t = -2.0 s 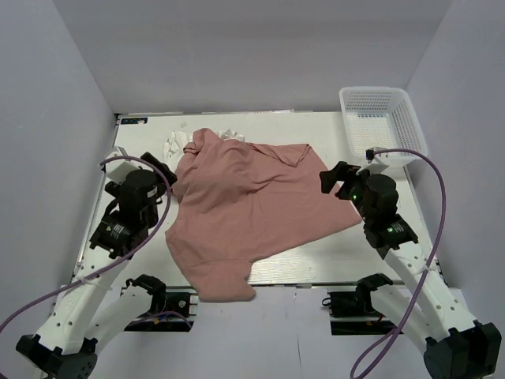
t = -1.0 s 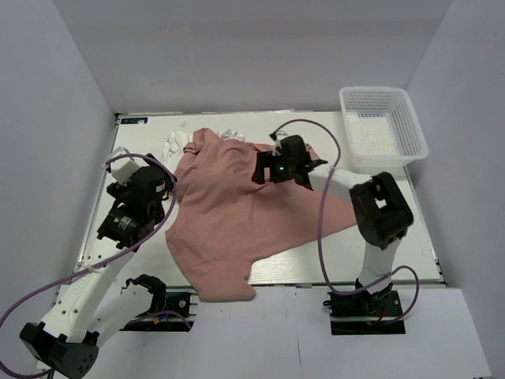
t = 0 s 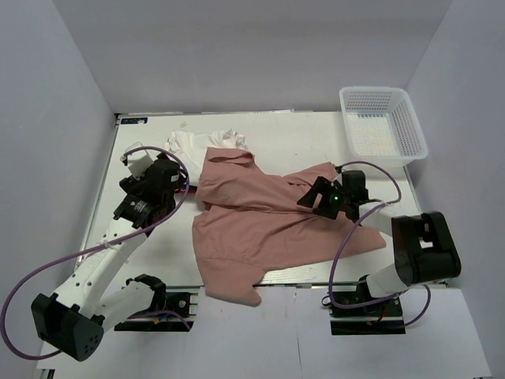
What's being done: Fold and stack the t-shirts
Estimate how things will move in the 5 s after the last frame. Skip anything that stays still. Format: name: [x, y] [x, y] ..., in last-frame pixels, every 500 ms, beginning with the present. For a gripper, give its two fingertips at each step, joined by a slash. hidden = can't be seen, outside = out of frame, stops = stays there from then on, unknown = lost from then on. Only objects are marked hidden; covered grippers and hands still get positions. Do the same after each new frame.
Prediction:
pink t-shirt: [272, 223] [293, 234] stops
stack of folded white, blue and red t-shirts: [204, 161] [204, 161] [204, 160] [186, 150] [162, 145] [144, 140] [142, 134] [140, 130] stops
robot's left gripper: [146, 189]/[170, 172] [170, 172]/[196, 161] [182, 168]/[204, 159] [157, 152]/[176, 140] [124, 154]/[137, 138] [123, 153]/[135, 137] [120, 143]/[132, 126] [133, 118]/[152, 103] [198, 156]/[222, 150] [245, 175]/[268, 181] [266, 177]/[266, 178]
robot's right gripper: [299, 203]/[314, 212] [322, 212]/[340, 222] [313, 199]/[333, 202] [309, 195]/[328, 199] [309, 190]/[328, 194] [309, 186]/[328, 190] [309, 182]/[328, 186] [312, 174]/[331, 177] [329, 189]/[351, 197] [340, 202]/[362, 213] [348, 206]/[370, 218]

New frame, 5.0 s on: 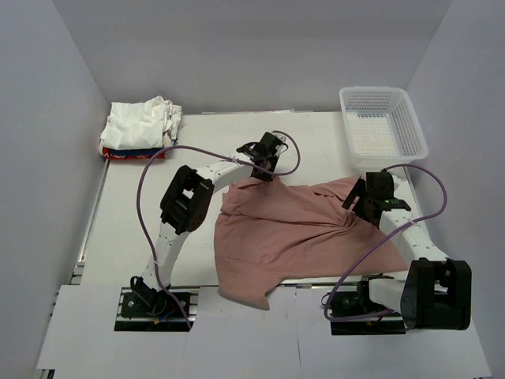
pink t-shirt: [294, 235] [294, 233] [291, 230] [289, 229] [288, 229] [287, 228] [293, 202] [285, 170] [306, 190] [269, 218] [265, 221]
robot's left gripper: [266, 177]/[266, 178] [248, 174]/[248, 174] [224, 178]/[224, 178] [215, 182]/[215, 182] [214, 183]/[214, 183] [216, 179]/[216, 179] [203, 148]/[203, 148] [136, 122]/[136, 122] [144, 85]/[144, 85] [195, 139]/[217, 141] [186, 136]/[211, 135]
robot's right gripper: [348, 206]/[370, 218] [340, 202]/[362, 212] [329, 192]/[347, 199] [329, 181]/[347, 188] [326, 185]/[343, 192] [332, 185]/[332, 185] [375, 125]/[375, 125] [477, 122]/[477, 122] [488, 109]/[488, 109] [349, 147]/[352, 148] [325, 140]/[347, 142]

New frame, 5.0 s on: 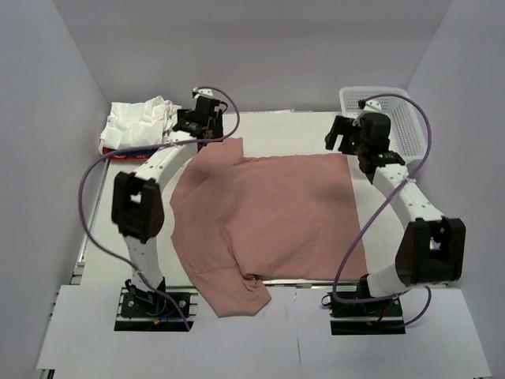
pink t-shirt: [265, 221] [265, 221] [260, 199] [257, 184] [256, 180] [256, 180] [256, 180] [256, 180] [256, 180] [256, 179] [257, 175]
robot's left gripper: [186, 136]/[211, 135] [198, 170]/[221, 169] [197, 151]/[218, 148] [197, 131]/[217, 133] [199, 136]/[221, 135] [202, 254]/[224, 246] [203, 276]/[222, 268] [214, 266]/[214, 266] [213, 269]/[213, 269] [215, 261]/[215, 261] [230, 223]/[230, 223]
robot's right gripper: [326, 138]/[349, 141] [313, 172]/[335, 174] [306, 162]/[327, 164] [304, 138]/[323, 137] [295, 132]/[317, 128] [309, 164]/[332, 165] [313, 165]/[335, 169] [327, 187]/[348, 197] [343, 211]/[360, 222] [347, 215]/[350, 217] [344, 202]/[344, 202]

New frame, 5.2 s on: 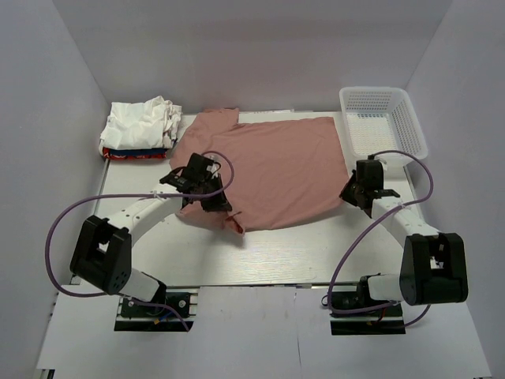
pink t-shirt: [257, 173] [255, 163] [254, 158] [254, 157] [254, 157] [254, 157] [254, 157] [254, 157] [254, 157] [254, 157] [254, 162]
robot's left gripper: [230, 208]/[230, 208] [214, 169]/[214, 169] [201, 155]/[201, 155] [195, 146]/[212, 136] [195, 161]/[214, 151] [220, 169]/[238, 161] [224, 137]/[242, 131] [209, 142]/[230, 139] [195, 172]/[216, 166] [198, 177]/[219, 171] [197, 179]/[218, 173]
robot's right gripper: [344, 194]/[344, 194] [344, 171]/[344, 171] [343, 157]/[343, 157] [332, 150]/[342, 154] [298, 167]/[319, 170] [290, 163]/[310, 166] [291, 161]/[310, 165] [298, 159]/[319, 162] [299, 157]/[319, 160] [306, 159]/[327, 162] [306, 167]/[327, 171]

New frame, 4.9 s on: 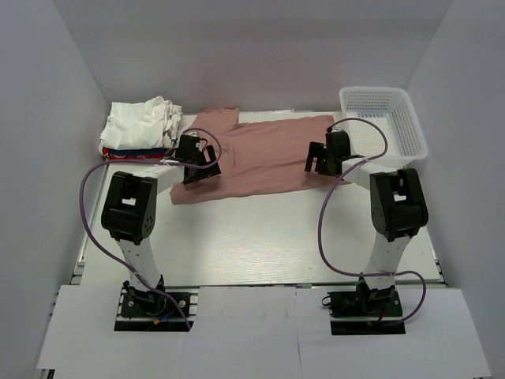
pink t-shirt: [254, 157] [253, 177] [253, 204] [252, 205] [252, 205] [252, 205] [252, 205] [252, 205] [253, 206] [254, 210] [255, 218]
robot's left gripper: [198, 179]/[218, 172] [192, 200]/[213, 192] [183, 226]/[204, 213] [188, 154]/[209, 143] [188, 137]/[209, 131] [191, 143]/[204, 140] [199, 143]/[199, 143] [202, 152]/[202, 152] [198, 148]/[198, 148] [194, 167]/[194, 167] [187, 200]/[187, 200]
robot's right gripper: [307, 167]/[328, 171] [309, 190]/[329, 197] [314, 217]/[335, 224] [317, 162]/[340, 170] [311, 153]/[333, 159] [313, 155]/[335, 161] [313, 158]/[333, 164] [313, 154]/[330, 161] [324, 162]/[324, 162] [334, 168]/[334, 168] [341, 180]/[341, 180]

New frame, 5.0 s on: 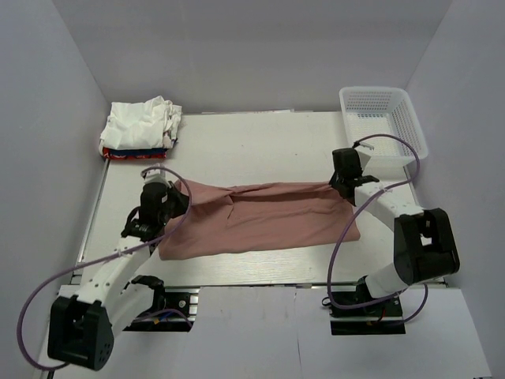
pink t-shirt: [255, 218] [257, 222] [257, 222] [257, 222] [257, 222] [256, 221] [256, 221] [255, 221] [257, 216] [258, 193] [252, 192]
robot's left gripper: [188, 197]/[188, 197] [187, 228]/[196, 223] [186, 224]/[205, 212] [183, 207]/[202, 191] [182, 208]/[200, 192] [182, 207]/[200, 191] [182, 206]/[200, 191] [176, 206]/[195, 191] [204, 212]/[224, 200] [238, 134]/[255, 127] [257, 133]/[273, 127]
robot's right gripper: [340, 181]/[340, 181] [334, 186]/[347, 193] [300, 181]/[323, 183] [227, 210]/[241, 194] [210, 210]/[214, 202] [216, 213]/[216, 213] [229, 218]/[235, 209] [273, 192]/[295, 189] [299, 187]/[319, 192] [272, 231]/[291, 228] [251, 255]/[267, 243]

